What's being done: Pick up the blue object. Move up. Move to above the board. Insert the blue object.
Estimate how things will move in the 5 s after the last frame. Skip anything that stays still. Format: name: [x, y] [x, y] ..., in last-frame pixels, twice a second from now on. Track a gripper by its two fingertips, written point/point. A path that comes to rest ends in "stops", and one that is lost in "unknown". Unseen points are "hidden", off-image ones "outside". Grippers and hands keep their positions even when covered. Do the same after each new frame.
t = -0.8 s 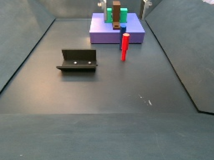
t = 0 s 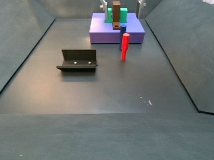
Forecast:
blue peg: [123, 37] [123, 37] [123, 37] [123, 37] [123, 37] [122, 36] [122, 35] [124, 36] [125, 33] [126, 23] hidden
gripper: [107, 18]/[135, 17] [108, 14]/[132, 13] [112, 17]/[135, 16] [113, 27]/[135, 26] [113, 32]/[134, 31] [118, 33]/[128, 33] [117, 32]/[126, 32] [118, 33]/[128, 32] [119, 32]/[128, 32] [120, 12]/[131, 12] outside

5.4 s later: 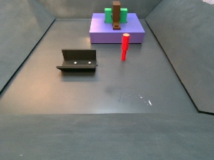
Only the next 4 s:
gripper: outside outside outside outside outside outside outside [110, 2]/[118, 2] [109, 5]/[117, 5]

